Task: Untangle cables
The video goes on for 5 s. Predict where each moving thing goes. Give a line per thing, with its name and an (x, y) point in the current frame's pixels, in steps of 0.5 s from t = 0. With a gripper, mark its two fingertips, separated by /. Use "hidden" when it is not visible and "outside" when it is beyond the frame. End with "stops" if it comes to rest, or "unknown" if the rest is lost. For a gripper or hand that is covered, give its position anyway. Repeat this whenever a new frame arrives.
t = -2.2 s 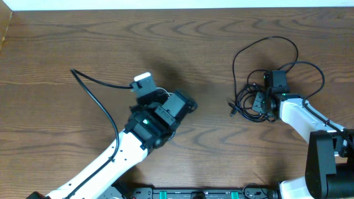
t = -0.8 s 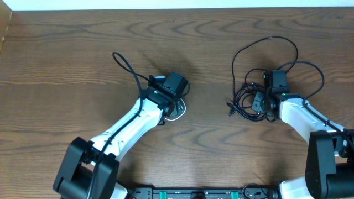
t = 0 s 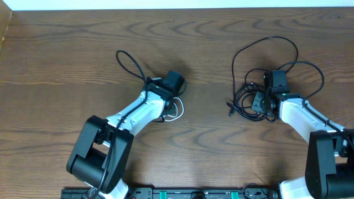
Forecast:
white cable: (169, 108) (158, 108) (157, 111) (162, 114) (161, 115) (160, 114) (160, 114) (160, 114) (156, 115) (153, 120) (154, 121)
left gripper: (168, 104)/(170, 108) (154, 103)/(157, 107) (154, 103)/(157, 107) (155, 95)/(160, 104) (154, 88)/(160, 104) (133, 87)/(141, 103) (117, 93)/(125, 107) stops
right gripper: (254, 108)/(256, 101) (254, 108)/(256, 101) (253, 108)/(256, 99) (244, 106)/(249, 91) (234, 104)/(235, 90) (185, 127)/(179, 113) (168, 138)/(157, 124) (163, 133)/(153, 119) (163, 127)/(157, 117) (163, 125)/(159, 120) (164, 125)/(161, 121)

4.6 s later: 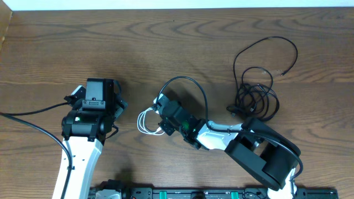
white cable: (153, 121) (154, 121) (170, 108) (186, 95) (202, 83) (240, 61) (289, 48) (322, 45) hidden hidden hidden
right gripper: (163, 125)/(160, 121) (164, 125)/(161, 121) (181, 116)/(178, 112) (197, 107)/(195, 102) (213, 98)/(212, 93) (245, 81)/(245, 75) (286, 70)/(287, 65) (314, 67)/(316, 62) outside outside outside

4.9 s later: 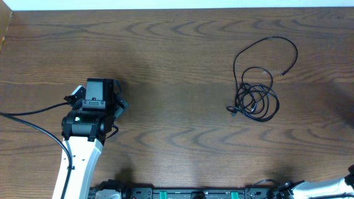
black cable: (258, 90) (258, 90) (258, 90) (258, 90) (258, 90) (258, 90) (258, 90) (258, 90) (252, 90) (238, 83) (237, 84)
right gripper: outside outside outside outside (344, 73)/(344, 55) (250, 81)/(247, 66) (226, 99)/(226, 83) (229, 103)/(233, 86) (231, 106)/(235, 95) (216, 99)/(217, 94) (198, 114)/(191, 104)

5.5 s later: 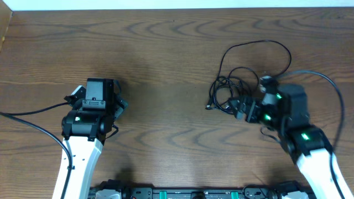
black cable: (237, 84) (237, 84) (237, 84) (237, 84) (237, 84) (237, 84) (237, 84) (237, 84) (237, 84) (229, 85) (209, 89)
left gripper: (117, 93)/(125, 107) (118, 92)/(128, 106) (127, 90)/(138, 105) (168, 88)/(176, 104) (192, 88)/(201, 104) (205, 88)/(215, 105) (208, 89)/(217, 104) (210, 90)/(216, 102) (213, 91)/(216, 98) (206, 91)/(208, 96) (192, 92)/(194, 97)
right gripper: (236, 116)/(230, 101) (248, 129)/(244, 110) (258, 139)/(256, 119) (261, 140)/(264, 121) (263, 142)/(267, 124) (264, 146)/(268, 128) stops

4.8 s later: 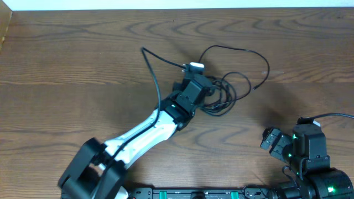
black cable: (222, 86) (200, 90) (194, 91) stops
left gripper: (201, 91)/(203, 96) (189, 95)/(191, 100) (183, 93)/(191, 106) (167, 88)/(180, 104) (162, 87)/(173, 101) (166, 87)/(175, 102) (167, 88)/(175, 102) (167, 88)/(175, 102) stops
right gripper: (262, 147)/(267, 130) (257, 144)/(258, 127) (249, 148)/(247, 131) (246, 151)/(243, 135) stops

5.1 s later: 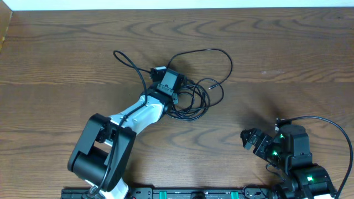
black cable: (194, 91) (193, 91) (192, 91) (192, 91) (192, 91) (192, 92) (192, 92) (192, 92) (192, 92) (190, 91) (175, 91)
left gripper: (169, 90)/(176, 101) (168, 90)/(175, 100) (168, 91)/(174, 100) (167, 91)/(174, 100) (166, 91)/(173, 101) (166, 91)/(173, 103) (166, 91)/(174, 103) (167, 92)/(175, 103) (169, 95)/(174, 103) (166, 94)/(170, 100) (158, 96)/(162, 103)

